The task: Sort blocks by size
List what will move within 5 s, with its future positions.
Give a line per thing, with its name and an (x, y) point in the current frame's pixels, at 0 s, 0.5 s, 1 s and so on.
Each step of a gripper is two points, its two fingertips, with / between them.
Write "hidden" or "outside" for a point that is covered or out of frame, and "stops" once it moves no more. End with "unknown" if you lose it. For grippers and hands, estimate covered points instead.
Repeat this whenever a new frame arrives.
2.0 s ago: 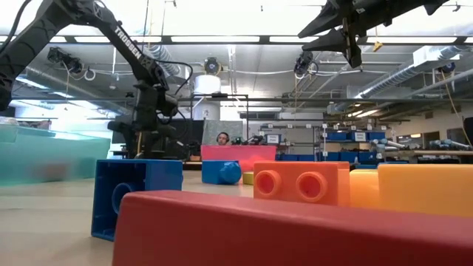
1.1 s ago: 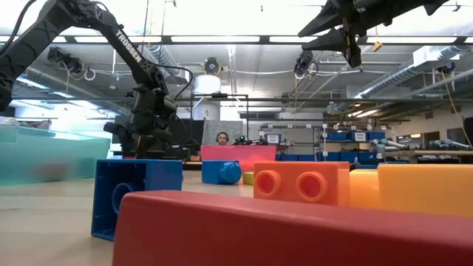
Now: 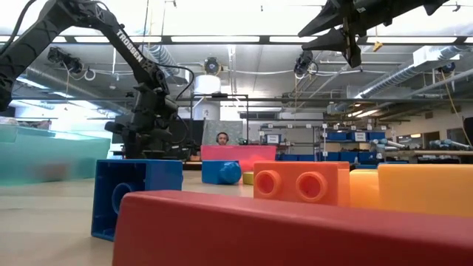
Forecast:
small red block: hidden hidden hidden hidden hidden hidden hidden (112, 112) (72, 124) hidden hidden
robot's left gripper: (128, 161)/(133, 162) (134, 152)/(134, 152) (131, 149)/(137, 150) (123, 157)/(137, 159) (116, 167)/(130, 170) (118, 166)/(127, 168) (122, 139)/(131, 140) (115, 104)/(126, 104) (59, 132)/(76, 131) (48, 143)/(69, 143) (56, 140)/(78, 139)

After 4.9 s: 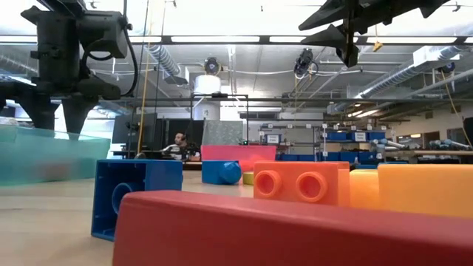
light blue single-stud block: (221, 172) (221, 172) (221, 172) (221, 172) (221, 172) (221, 172) (220, 172) (217, 153) (214, 117) hidden hidden
robot's left gripper: (49, 143)/(73, 142) (122, 107)/(134, 103) (207, 75)/(208, 69) (230, 90)/(224, 93) (237, 120)/(217, 124) (241, 157)/(218, 159) (231, 175)/(205, 179) (221, 178)/(206, 179) (224, 103)/(221, 101) (217, 124)/(222, 121) (221, 154)/(226, 152)

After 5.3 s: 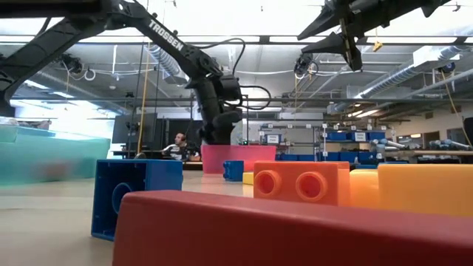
robot's left gripper: (221, 157)/(228, 155) (231, 125)/(237, 120) (212, 98)/(221, 93) (182, 83)/(190, 72) (183, 74)/(188, 59) (186, 65)/(189, 48) (193, 56)/(195, 36) (202, 44)/(205, 21) stops
robot's right gripper: (298, 40)/(302, 51) (298, 42)/(303, 53) (296, 37)/(303, 55) (357, 45)/(361, 60) outside outside outside outside outside outside outside

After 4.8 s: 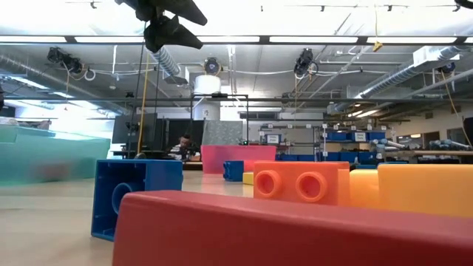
long green block: hidden hidden hidden hidden (442, 127) (354, 63) (288, 15) hidden hidden hidden hidden
robot's left gripper: (202, 45)/(206, 23) (203, 44)/(205, 24) (202, 44)/(205, 24) (203, 44)/(205, 23) (203, 44)/(205, 23) (217, 20)/outside outside outside outside outside outside
robot's right gripper: outside outside outside outside outside (338, 84)/(343, 91) outside/(278, 4) outside outside outside outside/(270, 6)

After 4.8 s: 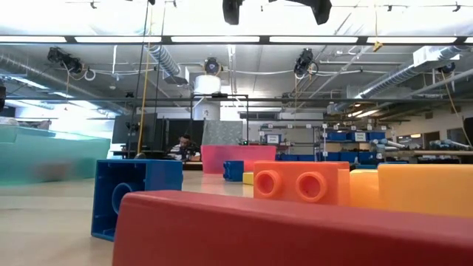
robot's left gripper: outside outside (115, 8)/outside outside outside outside outside outside (129, 1)/outside (202, 33)/(197, 23) (160, 65)/(153, 58)
robot's right gripper: outside (280, 11)/(285, 37) (287, 15)/(293, 42) (287, 15)/(293, 42) (288, 14)/(293, 41) (285, 18)/(291, 43) (284, 21)/(290, 46) (289, 29)/(295, 53) (406, 105)/(423, 114) outside outside

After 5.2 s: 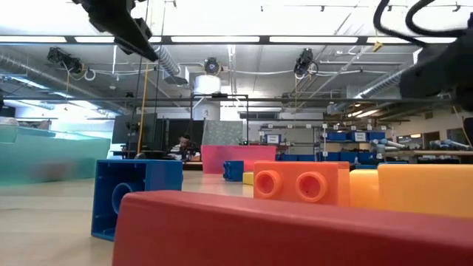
robot's left gripper: (155, 59)/(149, 51) (154, 59)/(149, 50) (200, 18)/(198, 2) (259, 22)/outside (293, 1)/outside outside outside outside outside outside outside
robot's right gripper: outside outside (374, 88)/(383, 92) outside outside outside outside outside outside outside outside

